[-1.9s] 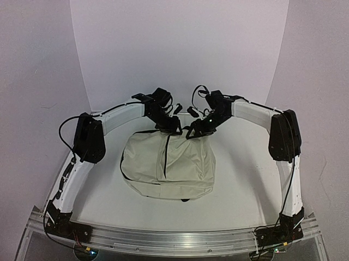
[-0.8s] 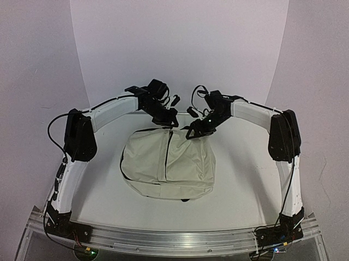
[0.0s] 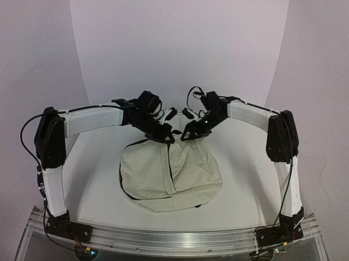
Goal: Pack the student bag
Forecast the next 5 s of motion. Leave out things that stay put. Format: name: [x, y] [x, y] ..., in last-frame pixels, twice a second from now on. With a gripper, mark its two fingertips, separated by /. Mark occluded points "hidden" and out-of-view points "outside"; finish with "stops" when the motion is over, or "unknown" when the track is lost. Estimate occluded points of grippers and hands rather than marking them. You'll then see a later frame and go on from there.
beige backpack: [171, 173] [171, 178] [172, 184] [172, 189] [172, 189] [171, 188] [173, 185] [177, 176] [182, 167] [182, 167] [182, 164]
robot's left gripper: [174, 142]/[174, 142] [174, 145]/[174, 145] [174, 145]/[174, 145] [179, 149]/[179, 149] [179, 153]/[179, 153] [178, 153]/[178, 153] [176, 153]/[176, 153] [175, 169]/[175, 169] [172, 180]/[172, 180] [169, 188]/[171, 190] [173, 137]/[191, 144]
robot's right gripper: [180, 140]/[187, 140] [175, 124]/[182, 123] [192, 150]/[197, 150] [186, 137]/[191, 139] [173, 152]/[177, 154] [175, 152]/[175, 152] [175, 145]/[175, 145] [185, 137]/[185, 137] [190, 133]/[190, 133] [191, 131]/[191, 131] [190, 121]/[196, 124]

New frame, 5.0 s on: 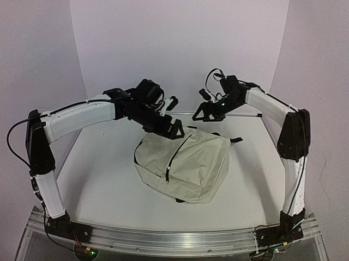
beige backpack: [182, 164] [182, 164] [180, 164] [178, 164] [178, 165] [178, 167] [179, 169] [178, 164] [178, 158] stops
robot's left gripper: [165, 131]/[184, 136] [133, 127]/[151, 125] [143, 152]/[144, 152] [150, 180]/[157, 181] [138, 132]/[154, 129] [147, 150]/[156, 149] [148, 171]/[152, 170] [138, 166]/[151, 163] [151, 159]/[154, 158] [148, 132]/[149, 132] [145, 150]/[145, 150]
robot's right gripper: [192, 118]/[199, 121] [213, 149]/[222, 150] [211, 157]/[215, 158] [191, 121]/[195, 122] [212, 128]/[223, 132] [210, 163]/[219, 170] [194, 144]/[201, 149] [201, 144]/[212, 149] [201, 154]/[203, 155] [199, 127]/[199, 127] [202, 138]/[202, 138]

